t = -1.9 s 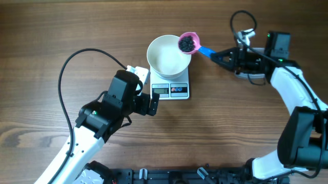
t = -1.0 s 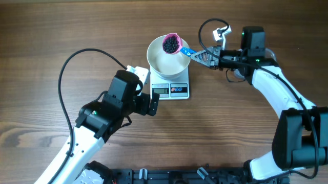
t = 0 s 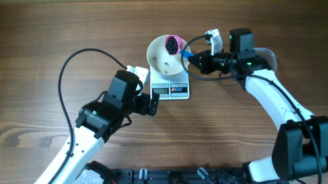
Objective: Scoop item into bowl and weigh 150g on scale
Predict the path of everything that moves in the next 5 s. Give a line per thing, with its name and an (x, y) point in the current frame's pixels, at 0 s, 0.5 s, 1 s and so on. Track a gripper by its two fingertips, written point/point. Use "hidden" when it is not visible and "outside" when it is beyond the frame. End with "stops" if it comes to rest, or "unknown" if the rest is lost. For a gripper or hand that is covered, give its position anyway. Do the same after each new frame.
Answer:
pink scoop with blue handle: (178, 48) (179, 44) (176, 45) (179, 46) (178, 47) (179, 42) (175, 44) (175, 43) (230, 35) (262, 46) (263, 54)
robot's right gripper: (190, 59)/(191, 58) (192, 55)/(193, 55) (190, 57)/(191, 56) (191, 58)/(191, 57) (190, 59)/(190, 58) (190, 55)/(191, 54) (188, 58)/(189, 57) (187, 57)/(188, 56) (232, 46)/(233, 45) (267, 59)/(269, 59) (268, 69)/(269, 70)

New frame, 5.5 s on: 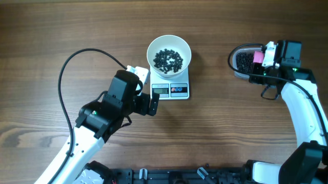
pink scoop with blue handle: (258, 60) (255, 61) (253, 62) (253, 64) (252, 64) (252, 65) (255, 64) (253, 63) (258, 64) (260, 61) (257, 53)
robot's right gripper: (254, 73)/(255, 73) (251, 75)/(252, 75) (250, 76)/(251, 76) (254, 77)/(255, 77) (255, 76)/(256, 77) (253, 78)/(254, 78) (258, 76)/(259, 77) (256, 74)/(257, 75) (264, 75)/(264, 76) (268, 74)/(268, 75) (268, 69)/(268, 69)

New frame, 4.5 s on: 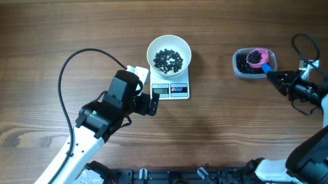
pink scoop with blue handle: (260, 61) (257, 53) (242, 50) (218, 50) (195, 50) (177, 50) (180, 49) (184, 47) (178, 48) (179, 45) (180, 43)
robot's right gripper: (268, 74)/(268, 75) (268, 69)/(268, 69) (250, 65)/(250, 65) (222, 62)/(222, 63) (195, 63)/(195, 64) (188, 64)/(188, 64) (192, 62)/(193, 62) (194, 60)/(195, 59) (189, 61)/(190, 61) (192, 59)/(192, 58) (195, 56)/(196, 55)

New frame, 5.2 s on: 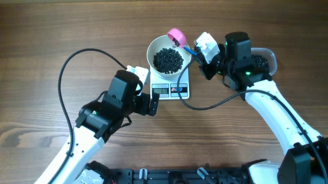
pink scoop with blue handle: (181, 42) (171, 44) (189, 34) (218, 19) (262, 29) (259, 61) (256, 61) (253, 62) (248, 63) stops
robot's right gripper: (195, 56)/(196, 55) (187, 58)/(188, 57) (189, 55)/(190, 54) (227, 37)/(228, 37) (264, 49)/(265, 49) (262, 74)/(263, 74) (260, 75)/(262, 75) (252, 76)/(253, 76) (247, 77)/(248, 77) (249, 80)/(249, 80) (250, 79)/(251, 79)

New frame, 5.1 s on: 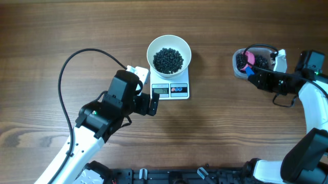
pink scoop with blue handle: (249, 64) (251, 63) (253, 61) (256, 56) (260, 52) (243, 48) (213, 46) (189, 44) (184, 43) (178, 43) (180, 46)
robot's right gripper: (250, 78)/(251, 78) (249, 77)/(250, 78) (257, 75)/(258, 76) (264, 74)/(265, 75) (268, 69)/(268, 70) (261, 64)/(260, 64) (224, 63)/(224, 63) (202, 60)/(202, 61) (195, 56)/(196, 56) (189, 60)/(190, 60) (191, 62)/(192, 62)

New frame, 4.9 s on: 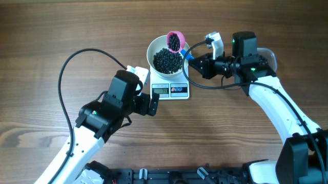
pink scoop with blue handle: (179, 45) (179, 46) (176, 46) (175, 45) (174, 44) (173, 43) (172, 44) (179, 43) (218, 36) (254, 33) (261, 53)
robot's right gripper: (191, 62)/(191, 62) (192, 62)/(193, 61) (189, 62)/(190, 61) (190, 60)/(191, 59) (192, 57)/(193, 57) (188, 59)/(189, 59) (188, 59)/(189, 58) (187, 60)/(187, 59) (193, 47)/(194, 46) (261, 58)/(263, 58) (266, 75)/(268, 75)

